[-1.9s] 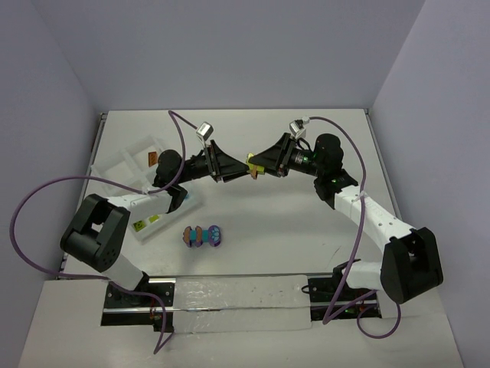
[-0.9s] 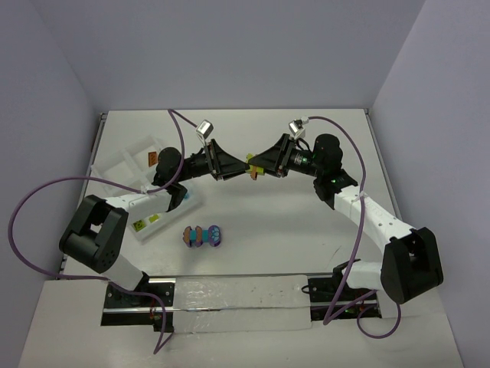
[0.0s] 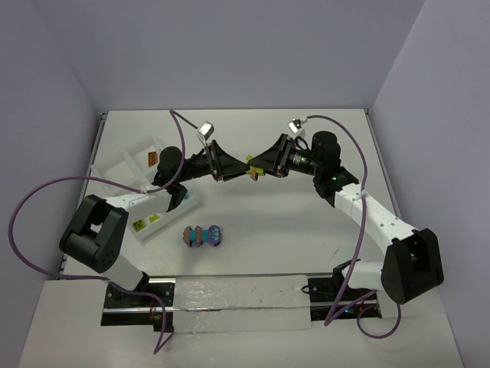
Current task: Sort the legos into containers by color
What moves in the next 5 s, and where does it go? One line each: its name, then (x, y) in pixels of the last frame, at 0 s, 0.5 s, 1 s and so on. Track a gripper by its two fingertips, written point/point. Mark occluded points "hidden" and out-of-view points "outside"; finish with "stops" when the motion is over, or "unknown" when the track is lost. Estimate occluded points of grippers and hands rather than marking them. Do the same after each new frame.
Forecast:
lime green rounded lego: (250, 164) (250, 164) (250, 165) (250, 165) (250, 165) (250, 165) (250, 165) (250, 165) (249, 164) (248, 163) (213, 166)
brown flat lego: (254, 172) (254, 172) (254, 173) (254, 173) (254, 173) (254, 173) (253, 171) (253, 170) (254, 172) (255, 175) (261, 179)
lime green lego brick: (260, 169) (260, 170) (260, 170) (260, 170) (260, 170) (260, 171) (260, 172) (258, 171) (259, 173) (261, 175) (266, 179)
robot's left gripper: (250, 169)/(249, 167) (249, 169)/(249, 167) (250, 171)/(249, 166) (250, 172)/(249, 167) (249, 171)/(249, 168) (249, 171)/(249, 168) (247, 171)/(247, 167) (247, 170)/(247, 167) (246, 170)/(247, 167) (246, 171)/(246, 168) (237, 166)/(238, 162)
robot's right gripper: (249, 162)/(252, 165) (249, 162)/(252, 165) (249, 162)/(252, 165) (249, 161)/(252, 165) (250, 161)/(253, 165) (250, 160)/(255, 167) (259, 160)/(265, 167) (258, 165)/(262, 171) (254, 166)/(256, 170) (256, 168)/(258, 172) (260, 178)/(264, 181)

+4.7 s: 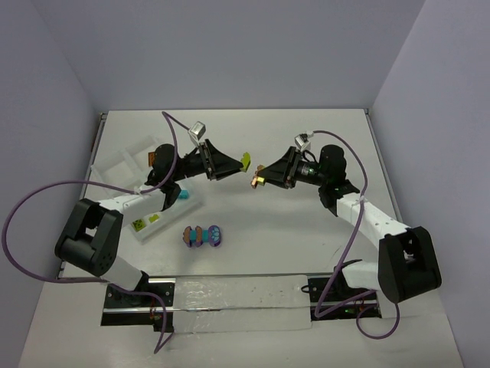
lime green rounded lego: (245, 162) (197, 168) (156, 176) (144, 191) (134, 205) (134, 205) hidden hidden hidden hidden hidden
brown flat lego: (256, 177) (263, 180) (269, 182) (269, 182) (268, 182) (262, 177) (259, 170) (259, 168) (258, 168) (256, 167) hidden
lime green lego brick: (262, 177) (268, 180) (273, 182) (273, 182) (273, 182) (266, 177) (263, 170) stops
robot's left gripper: (242, 167)/(243, 164) (219, 161)/(222, 158) (144, 192)/(149, 185) (128, 213)/(137, 201) (158, 191)/(174, 179) (232, 176)/(241, 173) (247, 178)/(252, 177) (254, 178)/(258, 176) stops
robot's right gripper: (258, 173)/(260, 176) (265, 176)/(270, 179) (270, 179)/(275, 182) (269, 180)/(275, 183) (269, 180)/(274, 182) (263, 173)/(266, 177) (260, 166)/(262, 169) (258, 165)/(260, 168) (258, 165)/(259, 168) (258, 168)/(261, 172) (259, 168)/(261, 171)

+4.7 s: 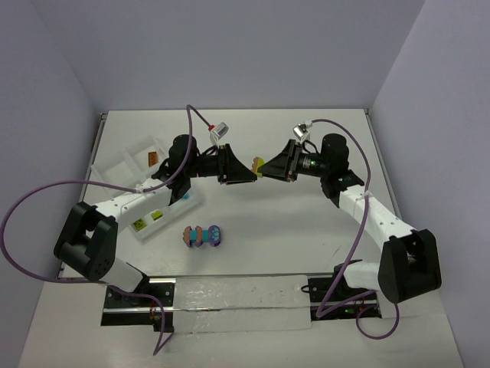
brown flat lego: (255, 167) hidden hidden hidden (140, 157) (141, 158) (142, 158) hidden hidden hidden hidden
lime green lego brick: (260, 168) (268, 168) (276, 168) (284, 167) (286, 158) (282, 153) (273, 153) (257, 161) (241, 168) (247, 165) (249, 165)
robot's left gripper: (255, 178)/(257, 177) (238, 165)/(240, 163) (156, 161)/(161, 156) (122, 167)/(128, 161) (131, 161)/(137, 156) (135, 160)/(148, 150) (153, 148)/(170, 138) (197, 158)/(209, 150) (205, 160)/(216, 155) (217, 160)/(227, 151) (216, 158)/(227, 156)
robot's right gripper: (259, 169)/(261, 172) (266, 166)/(268, 169) (276, 173)/(281, 175) (282, 171)/(288, 173) (282, 159)/(289, 161) (280, 154)/(288, 157) (268, 157)/(276, 160) (239, 169)/(247, 168) (238, 170)/(244, 172) (246, 167)/(252, 168) (245, 167)/(252, 168)

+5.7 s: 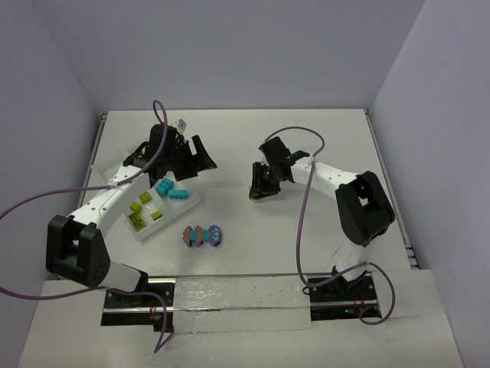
lime green lego brick: (253, 196) (244, 195) (244, 194) (243, 193) (237, 192) (147, 180) (136, 207) hidden hidden hidden hidden
teal, brown and purple lego stack: (206, 236) (206, 236) (206, 236) (206, 236) (206, 236) (206, 236) (206, 236) (206, 236) (206, 236) (206, 236) (217, 232)
brown and purple rounded lego: (188, 236) (188, 236) (188, 236) (188, 236) (188, 236) (188, 236) (188, 236) (188, 236) (188, 236) (188, 236) (201, 228)
robot's left gripper: (198, 174)/(216, 166) (196, 181)/(217, 173) (231, 190)/(254, 189) (235, 189)/(247, 190) (236, 190)/(240, 190) (140, 174)/(144, 171) (119, 204)/(136, 188) (181, 203)/(200, 200) (192, 226)/(217, 226) (177, 238)/(201, 229) (195, 235)/(218, 232)
robot's right gripper: (251, 196)/(259, 197) (242, 194)/(262, 195) (284, 170)/(304, 177) (286, 172)/(306, 179) (284, 173)/(304, 180) (279, 172)/(299, 179) (276, 166)/(295, 173) (276, 166)/(295, 173) (276, 169)/(295, 176) (269, 176)/(289, 180) (268, 177)/(287, 181)

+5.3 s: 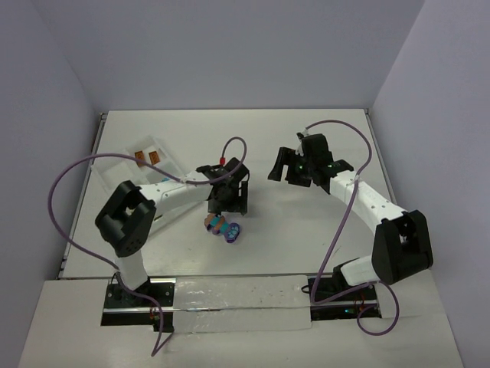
brown and purple rounded lego: (211, 222) (214, 218) (214, 218) (214, 218) (214, 218) (214, 217) (221, 215) (227, 213) (232, 211) stops
robot's left gripper: (221, 214)/(242, 214) (220, 203)/(244, 201) (199, 218)/(222, 207) (202, 225)/(223, 213) (203, 228)/(222, 216) (206, 228)/(225, 215) (209, 228)/(228, 216) (212, 220)/(230, 209) (216, 210)/(236, 201) (213, 204)/(236, 207) (220, 203)/(242, 212)

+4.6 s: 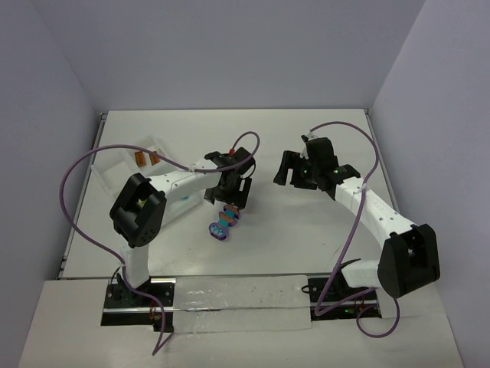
teal, brown and purple lego stack: (223, 225) (223, 225) (223, 225) (222, 224) (228, 210) (240, 190) (246, 182) (247, 182) (247, 182) (249, 187) (251, 191)
brown and purple rounded lego: (232, 211) (232, 211) (232, 211) (231, 209) (232, 195) (237, 173) (240, 164) (240, 164) (238, 162) (230, 158) (223, 155)
robot's left gripper: (215, 203)/(237, 209) (220, 205)/(242, 214) (222, 207)/(240, 216) (223, 208)/(239, 215) (224, 188)/(241, 192) (228, 173)/(243, 166) (234, 171)/(249, 162) (235, 171)/(250, 162) (235, 170)/(250, 161) (233, 168)/(248, 159) (225, 162)/(240, 152)
robot's right gripper: (274, 180)/(295, 183) (274, 180)/(295, 183) (274, 180)/(295, 183) (274, 180)/(295, 183) (274, 180)/(295, 183) (260, 172)/(277, 173) (245, 177)/(262, 178) (237, 172)/(254, 173) (236, 170)/(247, 171) (237, 170)/(243, 171) (242, 184)/(249, 185)

